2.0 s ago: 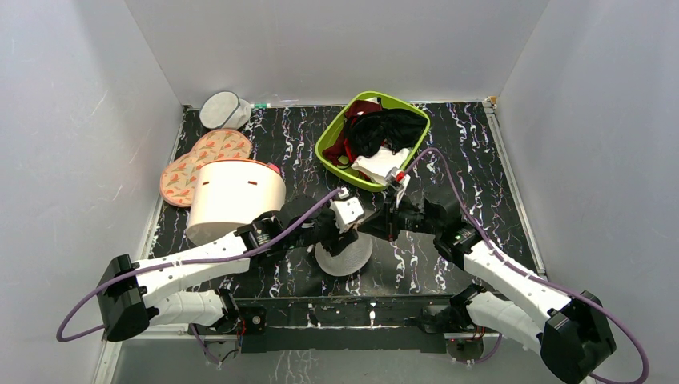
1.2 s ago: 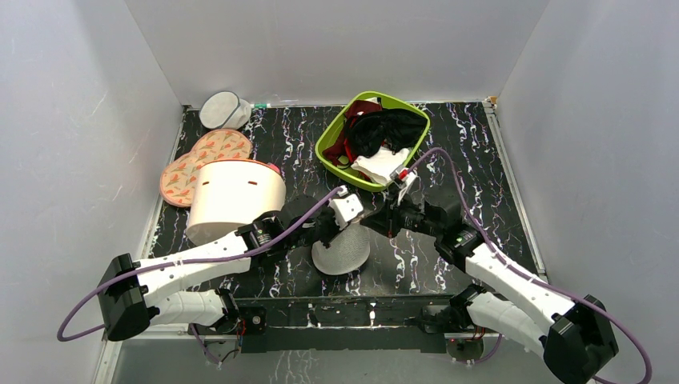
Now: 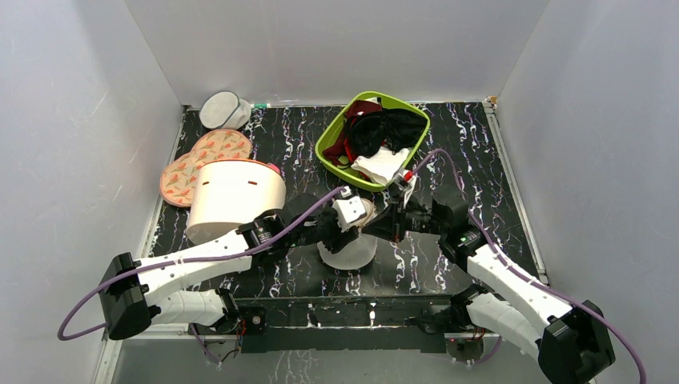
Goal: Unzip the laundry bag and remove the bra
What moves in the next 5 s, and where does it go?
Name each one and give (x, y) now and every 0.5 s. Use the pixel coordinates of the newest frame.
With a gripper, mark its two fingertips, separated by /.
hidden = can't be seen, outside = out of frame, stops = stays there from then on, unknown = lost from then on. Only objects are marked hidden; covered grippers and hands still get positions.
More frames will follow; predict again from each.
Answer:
robot's left gripper: (352, 220)/(358, 234) (354, 227)/(354, 227) (350, 222)/(350, 222) (347, 215)/(357, 235) (351, 221)/(360, 239) (353, 225)/(353, 225) (350, 228)/(350, 228) (343, 218)/(353, 239) (351, 216)/(363, 244) (354, 225)/(357, 231) (350, 222)/(350, 222)
robot's right gripper: (362, 229)/(362, 229) (360, 229)/(360, 229) (370, 217)/(370, 217) (373, 220)/(373, 220) (362, 227)/(362, 227) (363, 223)/(363, 223) (376, 217)/(376, 217) (378, 222)/(378, 222) (371, 232)/(371, 232) (365, 228)/(365, 228) (367, 223)/(367, 223)

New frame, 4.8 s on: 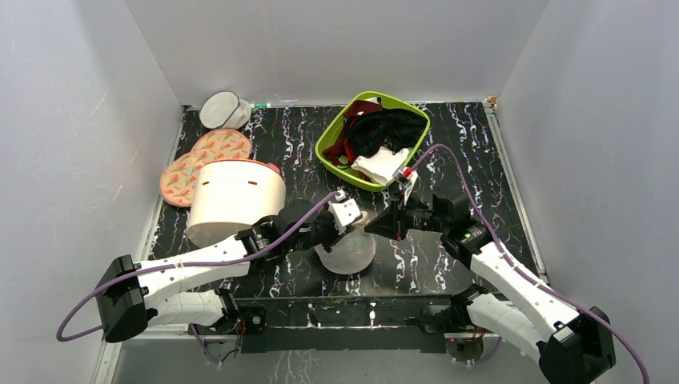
robot's left gripper: (353, 226)/(353, 226) (348, 220)/(348, 220) (345, 214)/(357, 238) (348, 222)/(350, 225) (346, 219)/(346, 219) (342, 211)/(352, 229) (345, 213)/(353, 227) (349, 219)/(349, 219) (351, 217)/(351, 217) (335, 199)/(352, 226) (271, 159)/(303, 174)
robot's right gripper: (365, 228)/(365, 228) (370, 219)/(370, 219) (358, 231)/(358, 231) (354, 227)/(354, 227) (366, 219)/(366, 219) (368, 219)/(368, 219) (361, 226)/(361, 226) (359, 225)/(359, 225) (370, 218)/(370, 218) (382, 215)/(386, 213) (345, 200)/(356, 193)

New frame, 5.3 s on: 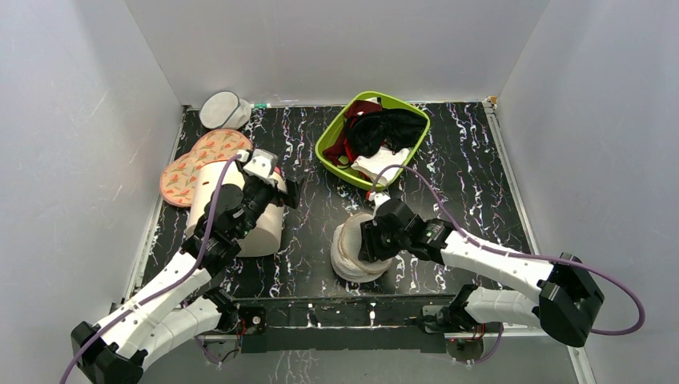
white mesh laundry bag: (361, 246) (361, 237) (360, 237) (361, 237) (363, 237) (381, 236) (380, 240) stops
robot's left gripper: (273, 160)/(304, 174) (278, 162)/(308, 176) (277, 161)/(307, 176) (278, 162)/(308, 177) (283, 163)/(312, 180) (302, 168)/(328, 186) (329, 195)/(349, 213) (342, 213)/(352, 219) (348, 216)/(348, 216) stops
robot's right gripper: (360, 256)/(368, 254) (354, 232)/(369, 225) (338, 227)/(353, 220) (347, 225)/(349, 224) (384, 211)/(385, 211) (422, 206)/(446, 216) (365, 232)/(381, 229) (344, 258)/(351, 255) (339, 258)/(355, 249) (360, 239)/(367, 238) (362, 230)/(368, 228)

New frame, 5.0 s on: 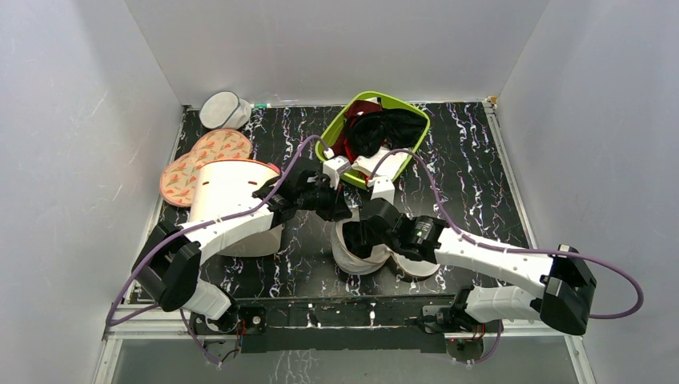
white mesh laundry bag: (382, 244) (383, 243) (383, 243) (380, 249) (369, 253) (354, 251) (348, 243) (360, 231) (368, 225) stops
black bra: (358, 240) (358, 240) (358, 240) (355, 241) (346, 238) (334, 232) (329, 225) (344, 223) (352, 222) stops
robot's left gripper: (352, 215)/(352, 215) (353, 215)/(353, 215) (353, 216)/(353, 216) (352, 216)/(352, 216) (351, 214)/(351, 214) (346, 211)/(346, 211) (340, 207)/(340, 207) stops
robot's right gripper: (361, 231)/(367, 229) (362, 233)/(371, 231) (369, 233)/(369, 233) (361, 221)/(361, 221) (357, 209)/(357, 209) (342, 215)/(342, 215) (362, 197)/(362, 197) (367, 220)/(384, 214) (358, 236)/(371, 235) (359, 234)/(367, 235) (357, 236)/(365, 238)

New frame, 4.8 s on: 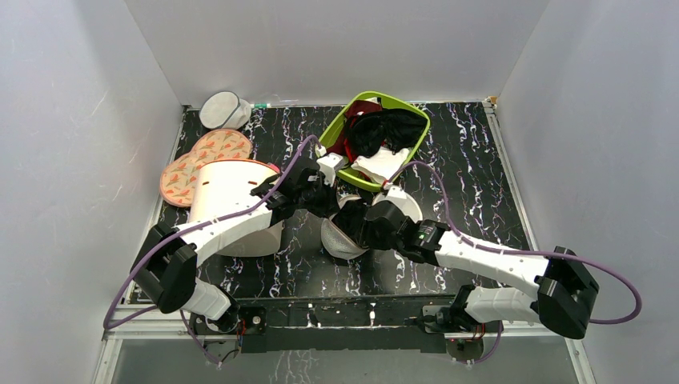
black bra: (352, 222) (352, 221) (354, 215) (369, 180) (392, 139) (378, 101) (365, 71) (365, 39) (369, 95) (375, 134) (377, 137)
robot's right gripper: (357, 237)/(365, 238) (360, 229)/(360, 229) (361, 196)/(361, 196) (384, 146)/(384, 146) (410, 96)/(410, 96) (373, 61)/(373, 61) (363, 43)/(363, 43) outside (373, 90)/(373, 90) (392, 161)/(392, 161) (370, 137)/(395, 141)

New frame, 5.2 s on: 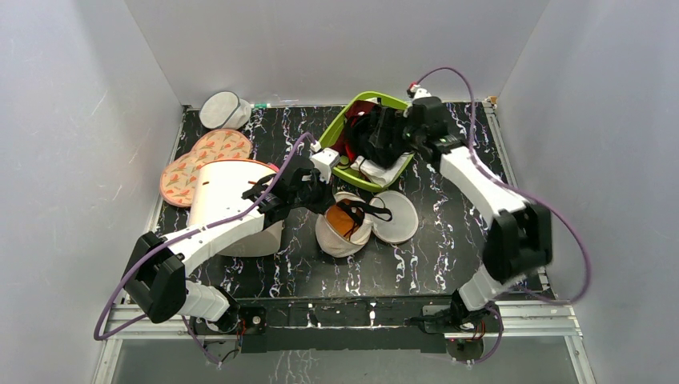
orange bra with black straps: (346, 217) (346, 217) (346, 219) (346, 220) (347, 224) (360, 202) (368, 171) (370, 149) (368, 148) (362, 150) (352, 158)
robot's left gripper: (335, 202)/(335, 202) (336, 202)/(336, 202) (337, 204)/(337, 204) (337, 204)/(337, 204) (337, 205)/(337, 205) (338, 208)/(338, 208) (338, 207)/(339, 208) (329, 196)/(343, 205) (312, 181)/(338, 196) stops
robot's right gripper: (372, 139)/(397, 142) (372, 216)/(392, 214) (367, 214)/(375, 213) (365, 203)/(365, 203) (363, 191)/(363, 191) (350, 160)/(350, 160) (371, 105)/(371, 105) (351, 103)/(351, 103) (372, 121)/(372, 121) (373, 137)/(376, 138) (373, 126)/(393, 130)

